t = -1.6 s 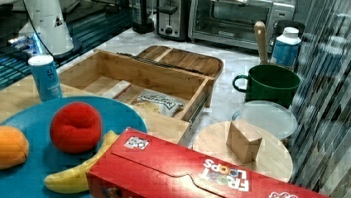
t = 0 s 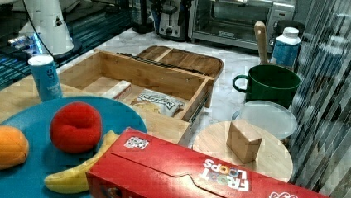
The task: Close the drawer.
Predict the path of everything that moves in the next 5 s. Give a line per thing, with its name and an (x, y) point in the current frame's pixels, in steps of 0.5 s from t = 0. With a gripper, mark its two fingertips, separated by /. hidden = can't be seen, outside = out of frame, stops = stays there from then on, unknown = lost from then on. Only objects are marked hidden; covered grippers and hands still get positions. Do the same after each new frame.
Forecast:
wooden drawer with black handle: (139, 91) (139, 91) (139, 91) (138, 92) (135, 95) (131, 99) (126, 104) (108, 125) (99, 135) (94, 142) (94, 142)
black robot gripper: (156, 28)/(182, 32) (166, 36)/(182, 38) (176, 44)/(182, 45) (174, 53)/(176, 54) (163, 64)/(166, 64) (158, 71)/(161, 71) (157, 76)/(160, 77) (142, 89)/(145, 90) (136, 99)/(139, 100) (133, 106)/(136, 107) (133, 106)/(137, 107)

